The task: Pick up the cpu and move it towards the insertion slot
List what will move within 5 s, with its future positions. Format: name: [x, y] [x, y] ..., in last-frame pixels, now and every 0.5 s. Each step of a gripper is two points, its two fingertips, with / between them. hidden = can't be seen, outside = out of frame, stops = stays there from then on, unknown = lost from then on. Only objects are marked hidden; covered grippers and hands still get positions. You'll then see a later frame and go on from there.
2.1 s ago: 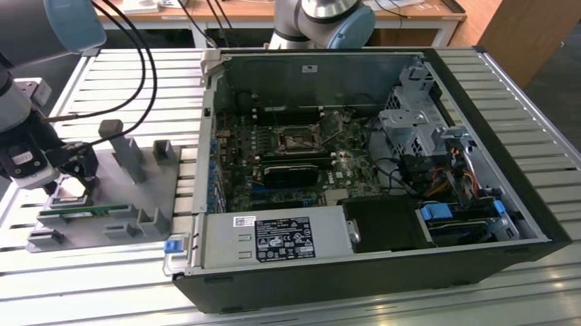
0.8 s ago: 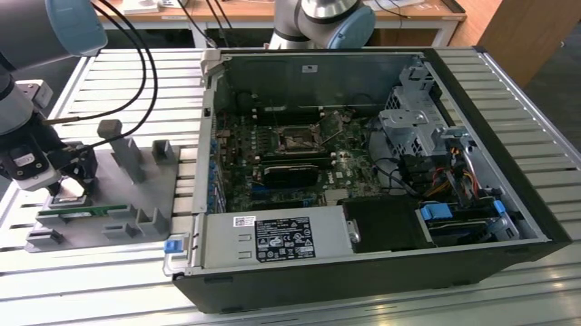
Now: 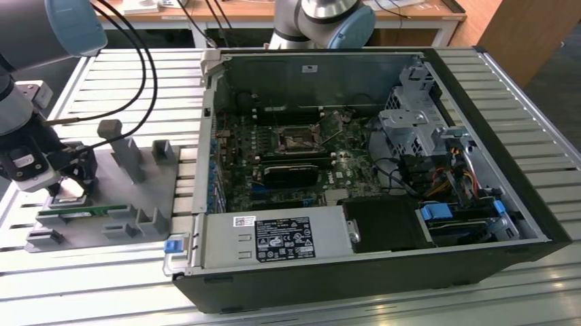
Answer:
silver square CPU: [70, 189] [69, 189] [69, 188] [69, 187] [68, 187] [65, 184] [63, 182] [62, 180] [60, 178] [57, 176] [55, 174]
gripper: [91, 188]/[63, 190] [91, 188]/[63, 190] [90, 188]/[64, 190] [90, 187]/[63, 189] [88, 186]/[61, 188] [86, 183]/[59, 186] [85, 182]/[58, 184] [84, 180]/[57, 182] [82, 178]/[54, 180] [80, 176]/[52, 178] [79, 174]/[51, 176]

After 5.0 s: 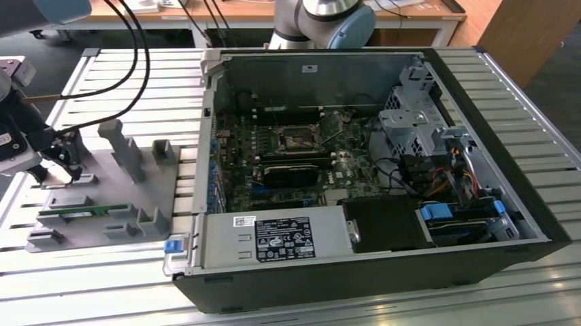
silver square CPU: [55, 174] [54, 172] [52, 171] [51, 169] [49, 168] [48, 166] [48, 165] stops
gripper: [79, 174]/[51, 176] [78, 172]/[49, 174] [76, 171]/[48, 173] [75, 169]/[46, 171] [74, 168]/[45, 170] [73, 167]/[44, 169] [72, 166]/[43, 169] stops

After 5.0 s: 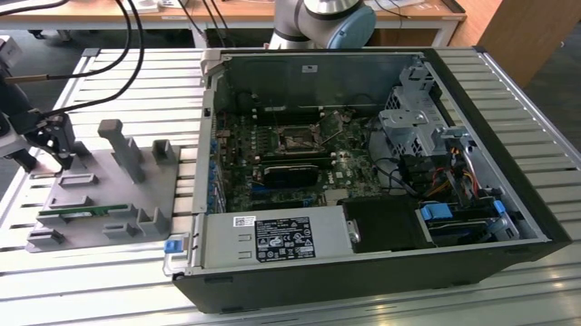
gripper: [70, 163]/[40, 165] [69, 163]/[39, 165] [69, 162]/[39, 164] [68, 162]/[38, 164] [67, 161]/[37, 163] [66, 159]/[36, 162] [65, 158]/[35, 160] [64, 157]/[34, 159] [63, 156]/[32, 158] stops

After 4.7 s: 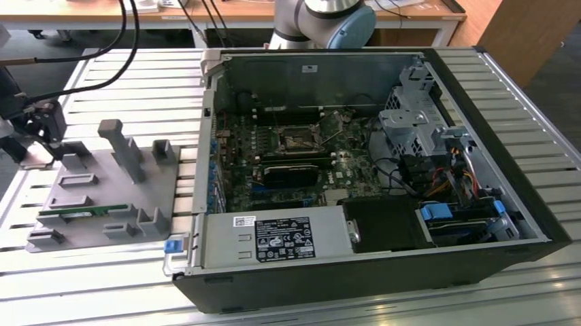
silver square CPU: [36, 155] [36, 154] [35, 153] [34, 152] [32, 151] [31, 150] [30, 149] [29, 148] [28, 147] stops
gripper: [62, 154]/[31, 156] [61, 153]/[29, 155] [60, 152]/[28, 154] [59, 151]/[27, 153] [58, 150]/[26, 152] [57, 149]/[25, 151] [56, 148]/[24, 150] [55, 147]/[23, 149] [54, 146]/[22, 148] stops

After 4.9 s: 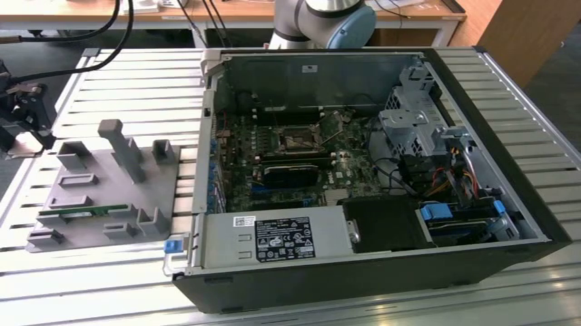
silver square CPU: [25, 144] [24, 142] [22, 141] [20, 139] [17, 137] [15, 134] [12, 131] [10, 128] [8, 126] [5, 122] [2, 119]
gripper: [52, 143]/[19, 145] [51, 142]/[18, 144] [50, 141]/[17, 143] [48, 139]/[15, 141] [46, 136]/[12, 138] [43, 133]/[8, 135] [41, 130]/[6, 132] [39, 128]/[4, 130] [37, 125]/[1, 127] [34, 122]/outside [31, 119]/outside

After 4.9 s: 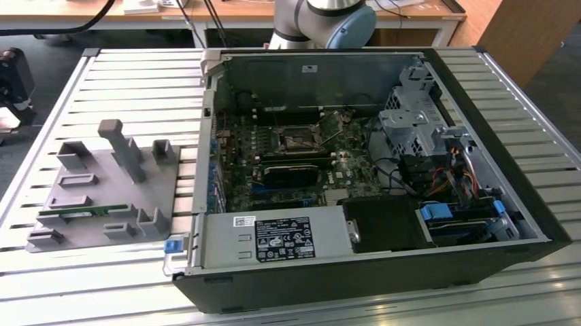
silver square CPU: [3, 120] [1, 117] [0, 114] [0, 110] [0, 108] hidden hidden hidden hidden hidden hidden
gripper: [31, 119]/outside [29, 117]/outside [26, 114]/outside [23, 110]/outside [18, 104]/outside [13, 99]/outside [7, 92]/outside [1, 85]/outside outside [4, 82]/outside [8, 82]/outside

